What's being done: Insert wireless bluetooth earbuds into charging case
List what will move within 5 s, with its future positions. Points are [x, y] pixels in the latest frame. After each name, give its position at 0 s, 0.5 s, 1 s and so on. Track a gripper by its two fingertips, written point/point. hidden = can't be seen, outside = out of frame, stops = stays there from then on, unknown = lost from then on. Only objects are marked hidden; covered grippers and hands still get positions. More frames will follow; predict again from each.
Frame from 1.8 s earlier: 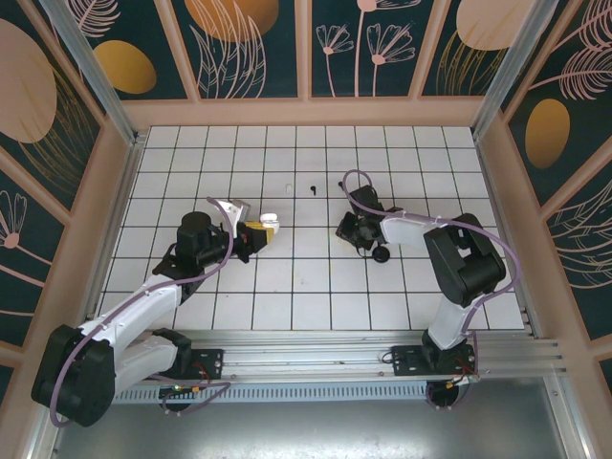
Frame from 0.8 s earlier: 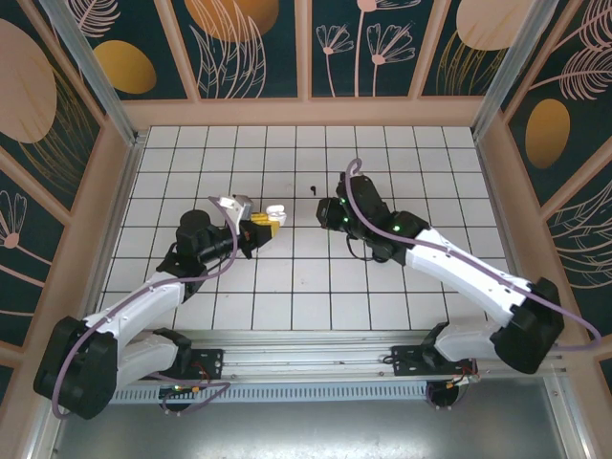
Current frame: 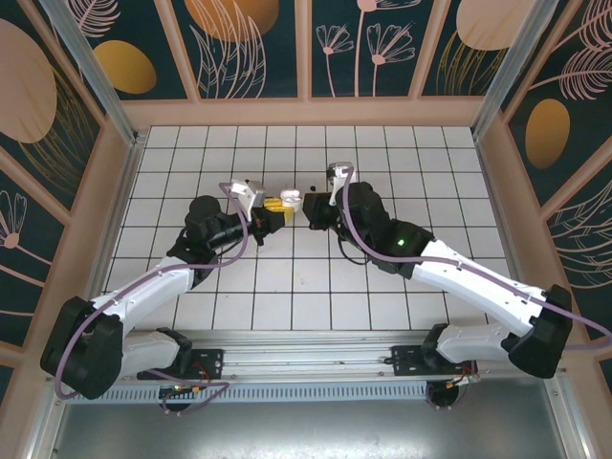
white charging case: [291, 201] [293, 204] [295, 207] [277, 212] [269, 215] [266, 218] [263, 220] stops
robot's left gripper: [288, 203]/[290, 206] [293, 207]/[295, 210] [293, 209]/[294, 211] [272, 214]/[274, 215] [267, 218]/[269, 220] [266, 220]/[269, 221] [261, 223]/[264, 224] stops
robot's right gripper: [304, 188]/[307, 188] [296, 183]/[299, 183] [308, 180]/[311, 181] [316, 220]/[319, 221] [312, 228]/[322, 232] [299, 232]/[306, 232] [305, 242]/[310, 242] [308, 244]/[312, 244] [311, 243]/[315, 243] [313, 241]/[313, 241] [303, 234]/[303, 234]

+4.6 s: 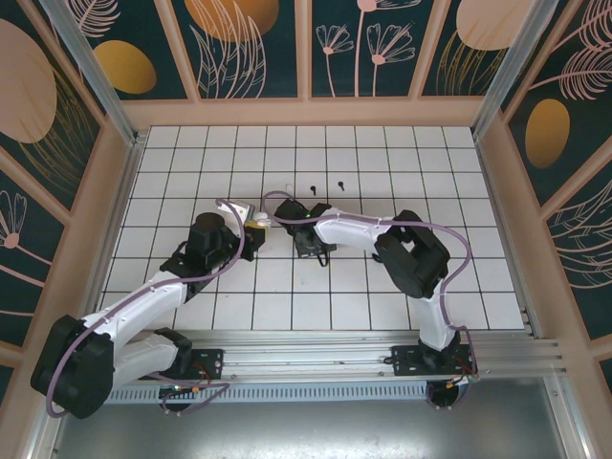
white charging case: [262, 222] [262, 222] [261, 221] [261, 221] [261, 222] [263, 225] [269, 224] [278, 217] [286, 210] stops
robot's left gripper: [260, 225]/[263, 226] [259, 224]/[262, 225] [260, 224]/[263, 225] [260, 224]/[263, 225] [260, 225]/[263, 226] [260, 227]/[263, 228] [265, 230]/[268, 231] [271, 227]/[274, 229] [285, 213]/[287, 215] stops
robot's right gripper: [312, 241]/[312, 241] [305, 231]/[305, 231] [321, 240]/[328, 244] [318, 239]/[326, 244] [317, 238]/[323, 242] [317, 231]/[319, 233] [338, 222]/[341, 223] [346, 215]/[349, 216] [310, 180]/[311, 180] [293, 183]/[294, 183] [292, 189]/[293, 189]

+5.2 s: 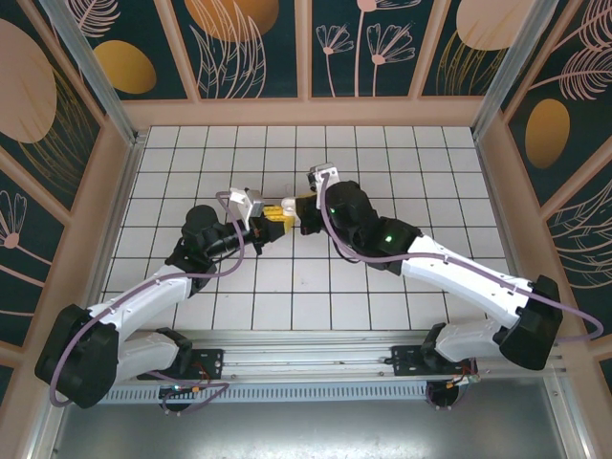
white earbud: hidden hidden [380, 203] [380, 203] [378, 210] [376, 216] [370, 227] [365, 232] [363, 234] [354, 245] [339, 263]
robot's right gripper: [296, 191]/[297, 191] [342, 171]/[345, 172] [386, 185]/[390, 189] [381, 178]/[383, 179] [380, 183]/[381, 183] [383, 199]/[384, 199] [361, 216]/[362, 217] [371, 210]/[372, 211] [372, 223]/[373, 223] [359, 232]/[359, 232] [335, 250]/[335, 250]

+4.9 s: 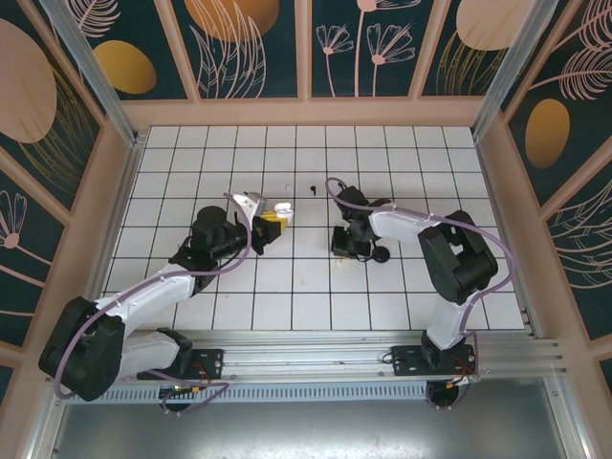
white earbud: [339, 262] [338, 265] [336, 266] [332, 270] [331, 269] hidden hidden hidden [294, 215] stops
robot's left gripper: [281, 215]/[284, 217] [280, 217]/[283, 219] [281, 217]/[283, 219] [280, 218]/[283, 220] [280, 219]/[283, 221] [286, 224]/[289, 226] [296, 226]/[298, 228] [297, 226]/[298, 229] [296, 219]/[297, 222] [295, 217]/[296, 220] [292, 214]/[293, 218]
robot's right gripper: [336, 248]/[336, 248] [329, 238]/[335, 241] [326, 250]/[333, 252] [328, 258]/[335, 260] [330, 257]/[333, 258] [325, 221]/[326, 221] [314, 202]/[314, 202] [294, 208]/[295, 208] [292, 203]/[292, 202] stops

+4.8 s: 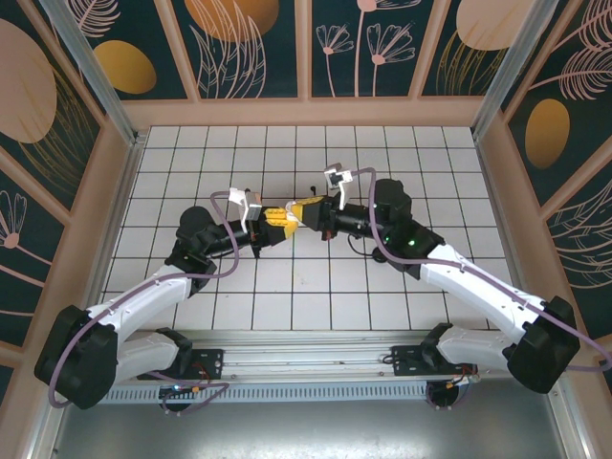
white charging case: [294, 213] [292, 211] [290, 209] [289, 209] [287, 210] [285, 211] [284, 211] [287, 216] [289, 221] [291, 224] [294, 228]
white earbud: [291, 212] [291, 211] [292, 211] [290, 210] [288, 211] [286, 212] [285, 212] [287, 218] [289, 223] [291, 226] [293, 230]
robot's left gripper: [294, 216]/[295, 219] [291, 214]/[292, 217] [288, 211]/[289, 214] [287, 212]/[289, 215] [286, 213]/[288, 216] [285, 214]/[286, 217] [284, 215]/[286, 217] [285, 219]/[287, 222] [287, 225]/[289, 228] [288, 226]/[290, 230] [292, 230]/[293, 234]
robot's right gripper: [295, 201]/[295, 201] [295, 201]/[296, 201] [296, 199]/[296, 199] [293, 198]/[297, 198] [289, 197]/[293, 197] [287, 197]/[295, 198] [287, 198]/[292, 199] [289, 202]/[293, 202] [295, 208]/[298, 207] [291, 212]/[294, 210] [292, 218]/[294, 215]

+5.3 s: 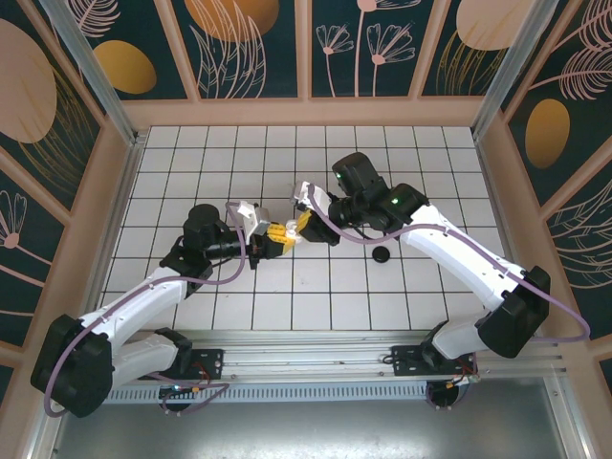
white charging case: [294, 231] [293, 233] [292, 232] [291, 223] [279, 217] [266, 211] [254, 206] stops
white earbud: [293, 233] [292, 235] hidden hidden hidden hidden [256, 206] stops
white earbud: [289, 188] [289, 188] [289, 188] [289, 188] [289, 188] [289, 188] [289, 188] [289, 189] [290, 198] [294, 215] [300, 232]
robot's left gripper: [293, 234]/[294, 237] [292, 236]/[293, 240] [292, 235]/[293, 239] [290, 225]/[291, 229] [283, 215]/[285, 217] [258, 206]/[260, 208] [252, 209]/[255, 210] stops
robot's right gripper: [292, 222]/[293, 219] [289, 226]/[290, 220] [284, 234]/[285, 220] [284, 212]/[288, 191] [298, 174]/[309, 163] [307, 152]/[315, 154] [282, 168]/[289, 170] [282, 173]/[289, 175] [285, 177]/[288, 178] [291, 204]/[296, 205] [289, 214]/[297, 217]

